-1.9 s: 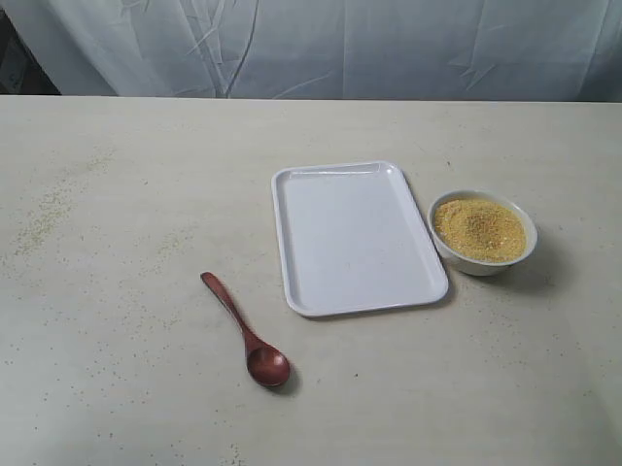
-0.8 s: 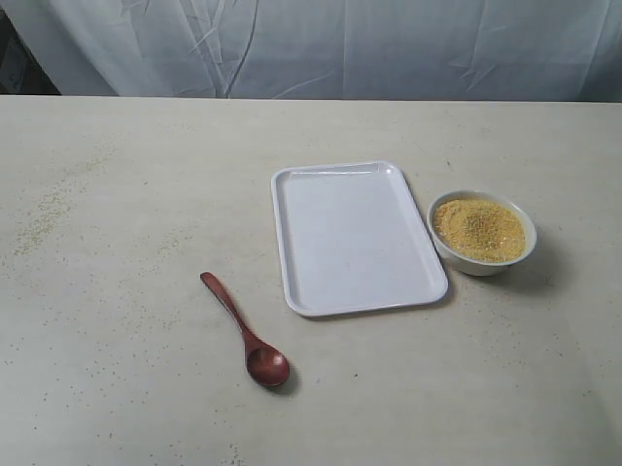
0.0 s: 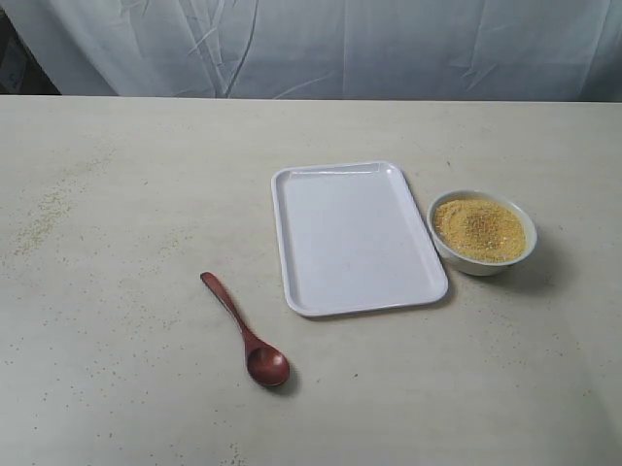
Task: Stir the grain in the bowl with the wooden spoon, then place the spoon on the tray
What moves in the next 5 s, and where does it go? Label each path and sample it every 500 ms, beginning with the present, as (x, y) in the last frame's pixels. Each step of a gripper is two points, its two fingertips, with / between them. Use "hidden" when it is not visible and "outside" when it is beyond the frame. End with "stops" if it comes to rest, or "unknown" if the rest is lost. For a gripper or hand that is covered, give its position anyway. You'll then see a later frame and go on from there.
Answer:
dark red wooden spoon: (250, 337) (250, 337) (250, 337) (250, 337) (263, 330) (368, 210) (445, 176) (453, 218) (449, 212) stops
robot's left gripper: outside (87, 226)/(88, 227) (204, 280)/(200, 287) (227, 279)/(208, 308) (225, 297)/(218, 309) (263, 187)/(261, 196) (411, 159)/(407, 167) (421, 154)/(404, 190) (432, 118)/(432, 162) (372, 13)/(374, 15) (257, 88)/(258, 88)

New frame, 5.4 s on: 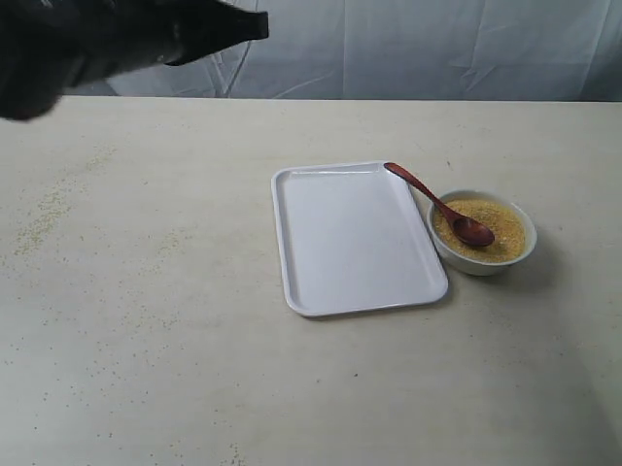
dark red wooden spoon: (448, 212) (448, 212) (448, 212) (448, 212) (450, 211) (468, 170) (482, 135) (475, 149) (474, 157) (478, 161) (482, 164)
robot's left gripper: (226, 13)/(227, 13) (295, 99)/(299, 95) (341, 166)/(360, 131) (382, 187)/(398, 151) (409, 183)/(420, 155) (426, 125)/(427, 120) (471, 83)/(477, 84) (476, 136)/(481, 137) (467, 128)/(473, 130) (489, 101)/(495, 103) (482, 140)/(488, 141)

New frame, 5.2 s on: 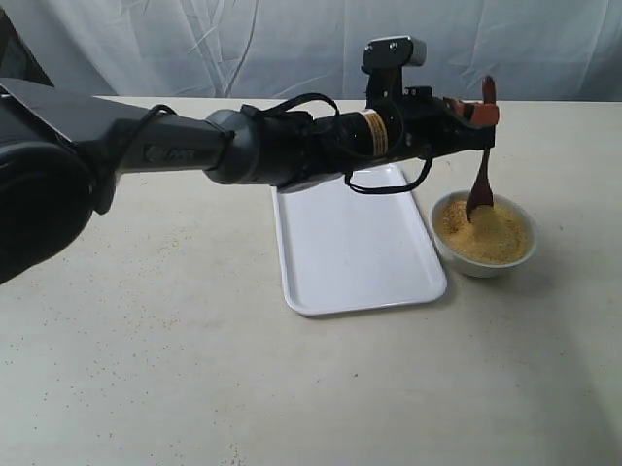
dark red wooden spoon: (483, 165) (484, 161) (479, 158) (430, 171) (366, 198) (361, 214) (355, 229) (352, 238) stops
robot's left gripper: (491, 111)/(498, 112) (484, 138)/(491, 138) (474, 102)/(480, 102) (442, 54)/(448, 50) (348, 168)/(358, 160) (330, 134)/(335, 129) outside (32, 119)/(33, 119) outside outside outside

